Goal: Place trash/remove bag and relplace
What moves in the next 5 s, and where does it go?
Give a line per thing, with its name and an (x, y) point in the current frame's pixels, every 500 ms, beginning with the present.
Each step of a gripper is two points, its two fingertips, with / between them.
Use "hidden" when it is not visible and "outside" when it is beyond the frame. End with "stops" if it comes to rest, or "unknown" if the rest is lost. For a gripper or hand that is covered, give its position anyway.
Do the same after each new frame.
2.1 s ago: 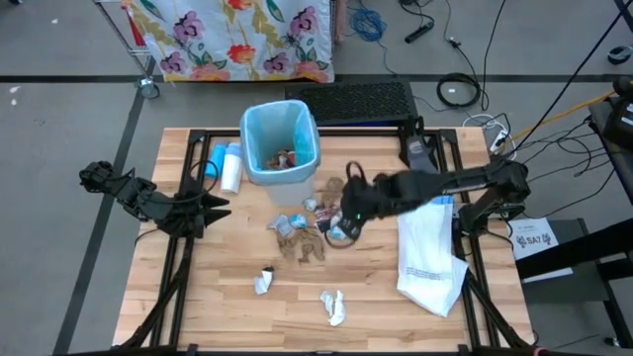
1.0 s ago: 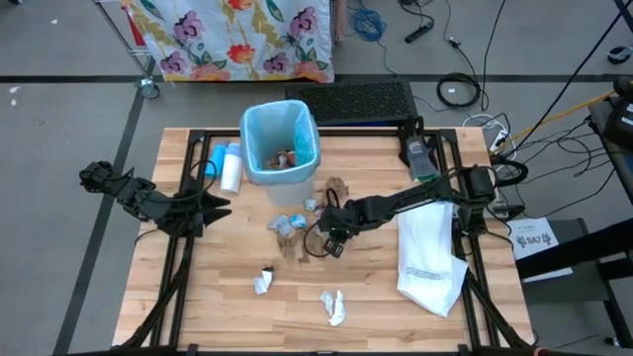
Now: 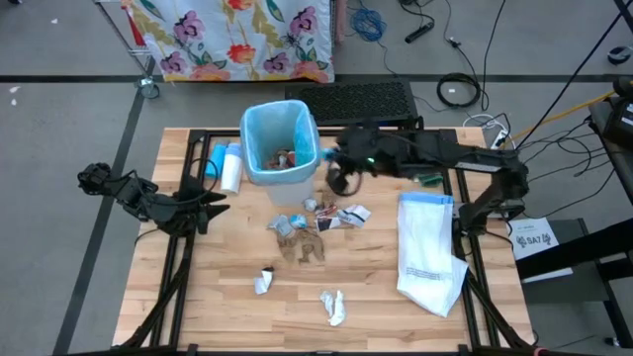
small blue wrapper: (329, 153) (281, 135) hidden (286, 165) (286, 165) (286, 165) (286, 165) (286, 165) (286, 165) (286, 165) hidden
white printed wrapper: (353, 216) (353, 216) (353, 216) (353, 216) (353, 216) (353, 216) (352, 216) (358, 209) (367, 174) (306, 145) (276, 143)
robot's right gripper: (328, 154)/(328, 154) (277, 133)/(278, 132) (282, 134)/(289, 126) (350, 156)/(359, 145) (366, 206)/(373, 199) (365, 207)/(371, 201) (358, 215)/(362, 209) (358, 216)/(358, 216) (374, 179)/(374, 179) (305, 155)/(305, 155) (275, 142)/(278, 140)

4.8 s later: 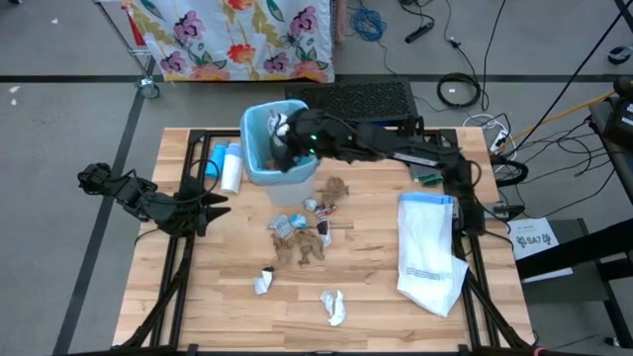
white printed wrapper: (278, 129) (274, 165) (275, 165) (276, 164) (276, 164) (276, 164) (276, 164) (276, 164) (276, 164) hidden hidden
crumpled white paper with black tip: (263, 281) (263, 281) (263, 281) (263, 281) (263, 281) (263, 281) hidden hidden (274, 150) hidden hidden
robot's left gripper: (229, 200)/(232, 209) (230, 200)/(232, 210) (232, 206)/(233, 215) (253, 240)/(254, 251) (268, 261)/(265, 274) (271, 263)/(270, 275) (274, 280)/(274, 280) (277, 249)/(277, 249) (288, 150)/(288, 150) (286, 117)/(287, 122) (277, 131)/(279, 140)
robot's right gripper: (281, 136)/(281, 136) (277, 143)/(284, 138) (329, 179)/(337, 172) (355, 242)/(363, 235) (364, 281)/(371, 274) (373, 292)/(378, 284) (380, 295)/(386, 287) (375, 289)/(382, 281) (360, 282)/(367, 276) (348, 271)/(357, 268) (343, 268)/(351, 264)

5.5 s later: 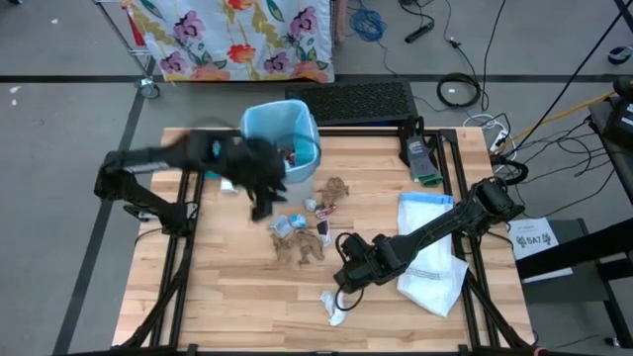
crumpled brown paper: (284, 247) (284, 247) (284, 247) hidden hidden (287, 199) (277, 139) (283, 151) stops
robot's left gripper: (286, 193)/(286, 202) (277, 244)/(282, 251) (275, 236)/(281, 241) (281, 249)/(287, 254) (293, 263)/(293, 263) (286, 197)/(286, 197) (271, 129)/(272, 130) (270, 116)/(279, 126) (285, 165)/(287, 178) (289, 227)/(294, 237) (303, 247)/(309, 256)
robot's right gripper: (349, 266)/(356, 260) (359, 281)/(365, 273) (355, 289)/(360, 281) (356, 294)/(361, 286) (354, 295)/(360, 287) (347, 283)/(354, 277) (337, 269)/(344, 264) (333, 260)/(340, 256) (337, 265)/(344, 259) (348, 280)/(354, 273) (356, 296)/(362, 288)

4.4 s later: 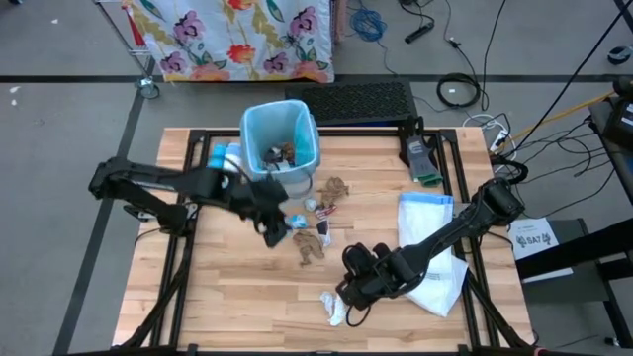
twisted brown paper: (310, 246) (310, 246) (310, 246) (309, 233) (286, 182) (269, 143) (275, 151) stops
robot's left gripper: (286, 216)/(292, 227) (303, 246)/(309, 256) (303, 243)/(308, 250) (304, 251)/(304, 251) (270, 191)/(270, 191) (267, 144)/(268, 145) (270, 134)/(273, 141) (263, 127)/(266, 135) (251, 166)/(251, 174) (238, 188)/(239, 195) (221, 188)/(223, 194)
robot's right gripper: (346, 276)/(352, 269) (355, 294)/(361, 287) (355, 296)/(362, 290) (348, 287)/(355, 281) (337, 265)/(344, 259) (326, 254)/(334, 250) (323, 253)/(331, 250) (320, 243)/(328, 240) (322, 235)/(330, 233) (322, 232)/(330, 230) (317, 235)/(317, 235)

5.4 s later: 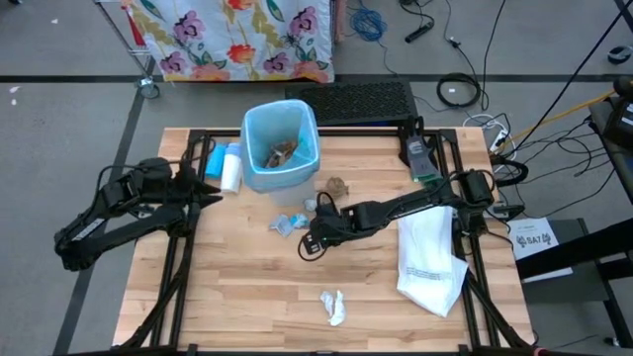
flat black and white packet: hidden hidden (315, 236) (322, 243) (321, 242) (320, 242) hidden hidden (335, 162) (305, 130) (290, 129)
robot's left gripper: (221, 191)/(223, 198) (221, 190)/(223, 197) (221, 190)/(223, 197) (220, 188)/(223, 194) (220, 187)/(222, 194) (220, 187)/(222, 194) (220, 187)/(222, 194) (220, 187)/(222, 194) (220, 183)/(223, 189) (231, 178)/(232, 184) (234, 177)/(234, 183)
robot's right gripper: (318, 238)/(318, 238) (312, 229)/(318, 228) (307, 233)/(319, 230) (325, 240)/(325, 240) (320, 236)/(321, 236) (318, 239)/(334, 238) (320, 245)/(336, 244) (329, 228)/(329, 228) (332, 163)/(332, 163) (295, 143)/(295, 143) (271, 134)/(274, 131)

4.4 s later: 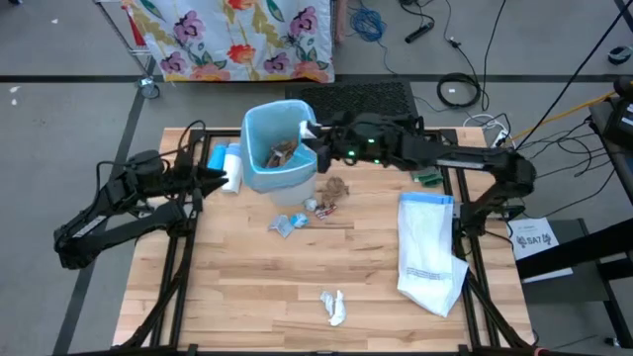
flat black and white packet: (308, 131) (293, 129) (282, 132) (284, 154) stops
crumpled white tissue: (334, 308) (334, 308) (334, 308) (334, 308) (334, 308) (334, 308) hidden hidden hidden (338, 276) hidden
robot's left gripper: (228, 174)/(230, 180) (234, 177)/(234, 183) (234, 176)/(234, 183) (234, 177)/(234, 183) (234, 188)/(233, 194) (233, 196)/(231, 202) (232, 198)/(230, 205) (232, 199)/(229, 206) (232, 199)/(229, 206) (232, 199)/(229, 206) (234, 188)/(233, 195)
robot's right gripper: (302, 141)/(302, 141) (274, 135)/(275, 134) (273, 130)/(279, 120) (319, 144)/(326, 135) (341, 205)/(353, 198) (328, 284)/(341, 281) (321, 304)/(335, 303) (323, 300)/(344, 299) (323, 305)/(345, 305) (335, 290)/(336, 290) (342, 206)/(342, 206)

